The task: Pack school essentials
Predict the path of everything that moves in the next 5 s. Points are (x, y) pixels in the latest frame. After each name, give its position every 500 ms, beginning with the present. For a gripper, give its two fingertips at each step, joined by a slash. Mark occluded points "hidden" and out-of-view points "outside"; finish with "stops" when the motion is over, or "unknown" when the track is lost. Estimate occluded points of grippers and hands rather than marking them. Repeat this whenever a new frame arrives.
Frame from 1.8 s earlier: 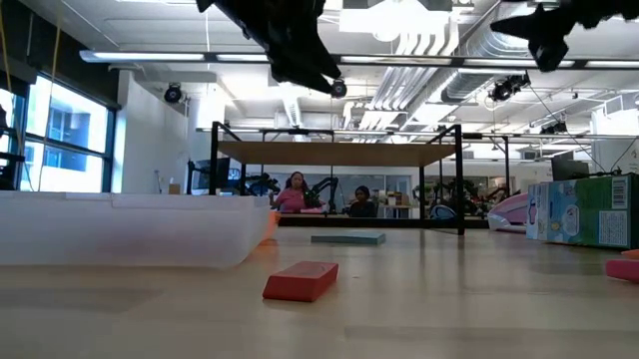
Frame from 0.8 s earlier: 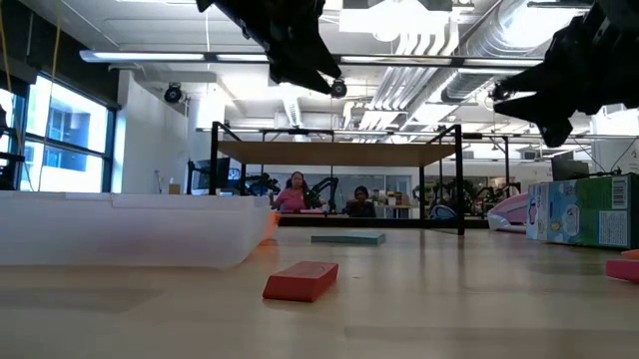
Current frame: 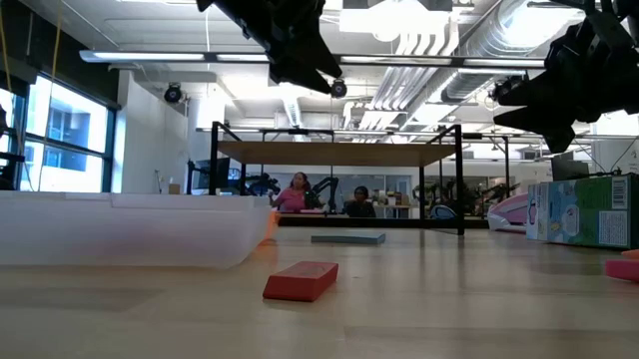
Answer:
teal eraser: (347, 238) (347, 238) (347, 238) (347, 238) (347, 238) (347, 238) (347, 238) (347, 238) (346, 233) (344, 229) (338, 193)
robot's left gripper: (328, 83)/(338, 67) (329, 81)/(337, 67) (345, 62)/(349, 44) (345, 90)/(340, 78) (352, 148)/(345, 142) (354, 184)/(343, 186) (352, 213)/(344, 217) (353, 226)/(344, 233) (351, 236)/(345, 239) (347, 233)/(343, 234) (344, 192)/(341, 189)

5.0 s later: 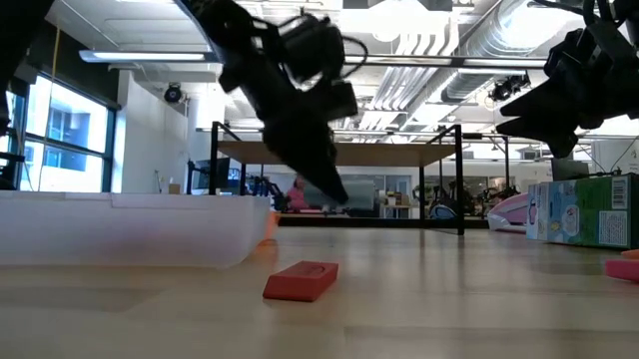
teal eraser: (338, 193) (285, 132) (219, 117) (178, 132) (171, 186) (165, 239) stops
robot's left gripper: (344, 192)/(341, 189) (283, 140)/(281, 130) (230, 134)/(216, 125) (190, 133)/(160, 114) (190, 163)/(154, 136) (194, 176)/(150, 144) (207, 135)/(165, 72) (249, 44)/outside outside (303, 24)/outside (300, 31)/outside
robot's right gripper: (499, 113)/(496, 129) (500, 117)/(496, 132) (501, 121)/(497, 136) (501, 121)/(497, 136) (501, 121)/(497, 136) (501, 121)/(498, 136) (501, 121)/(498, 136) (501, 121)/(498, 136) (501, 121)/(497, 136) (498, 117)/(496, 134) (498, 97)/(496, 121)

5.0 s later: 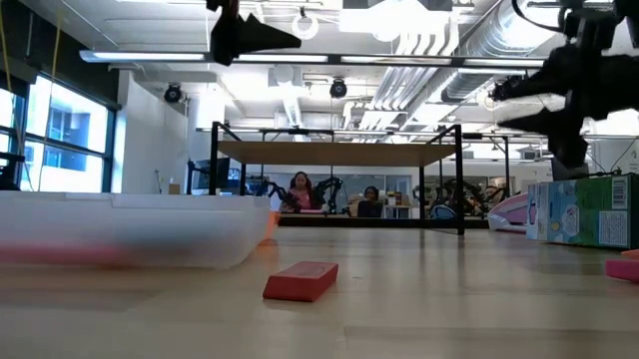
green pencil with orange cap: (631, 254) (631, 254) (631, 254) (631, 254) (631, 254) hidden hidden hidden (577, 133) (554, 85) hidden
robot's left gripper: (300, 31)/outside (300, 32)/outside (300, 32)/outside (299, 33)/outside (296, 41)/outside (296, 41)/outside (296, 41)/outside (292, 51)/outside (276, 58)/outside (279, 24)/outside outside
robot's right gripper: (498, 97)/(496, 121) (519, 36)/(517, 65) (575, 94)/(583, 121) (629, 182)/outside (637, 247)/outside outside outside outside (514, 151)/(517, 153) (420, 32)/(423, 36) outside

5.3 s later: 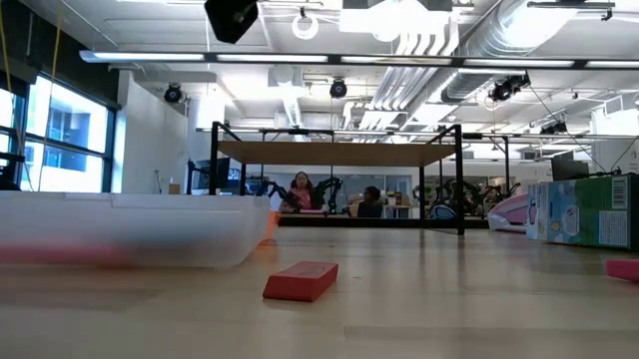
green pencil with orange cap: hidden hidden hidden hidden (269, 33) (199, 41) (137, 85) (118, 142) hidden hidden hidden
robot's left gripper: outside outside outside outside outside (233, 6)/(232, 3) (155, 76)/(153, 73) (110, 149)/(109, 147) (93, 177)/(89, 174) (107, 182)/(96, 170) (164, 109)/(157, 92)

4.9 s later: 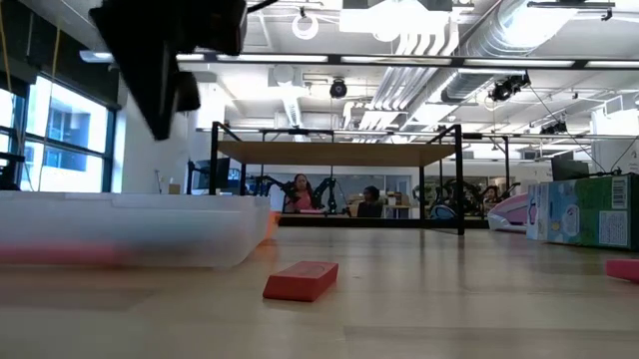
orange pencil with pink cap: (623, 269) (623, 269) (623, 269) (623, 269) (622, 270) (621, 271) (620, 271) (597, 250) (509, 153) (302, 99) (205, 82)
robot's left gripper: (157, 123)/(150, 106) (187, 50)/(184, 29) (187, 26)/(187, 6) (192, 36)/(192, 15) (192, 35)/(193, 14) (193, 35)/(192, 14) (177, 47)/(174, 28) (118, 72)/(111, 54) (81, 85)/(72, 73) (84, 63)/(76, 49) (84, 58)/(74, 42)
robot's right gripper: outside outside (503, 15)/(521, 46) (594, 114)/(605, 134) (616, 220)/(630, 218) outside outside (618, 268)/(619, 267) (362, 132)/(364, 134) (209, 33)/(211, 35) (183, 18)/(185, 20)

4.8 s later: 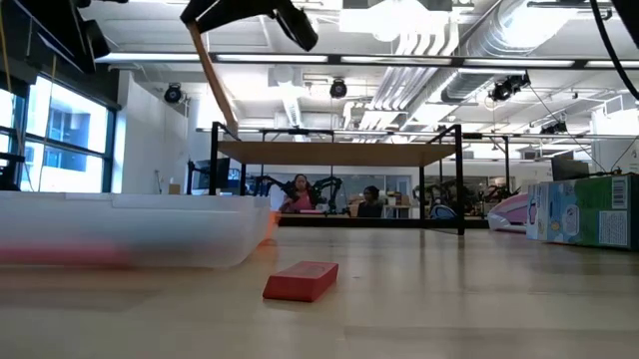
orange pencil with pink cap: (213, 80) (195, 86) (185, 121) (180, 130) (158, 182) (153, 186) stops
robot's left gripper: (83, 58)/(73, 42) (87, 58)/(77, 44) (91, 60)/(83, 45) (92, 60)/(83, 46) (92, 60)/(83, 46) (90, 60)/(82, 46) (91, 62)/(81, 45) (99, 67)/(89, 45) (102, 67)/(93, 47) stops
robot's right gripper: (185, 20)/(187, 22) (170, 18)/(172, 20) (139, 35)/(141, 37) (129, 51)/(131, 54) (122, 41)/(139, 65) (172, 29)/(187, 50) (237, 26)/(250, 43) outside/(297, 23) outside outside/(354, 24) (298, 35)/(373, 70)

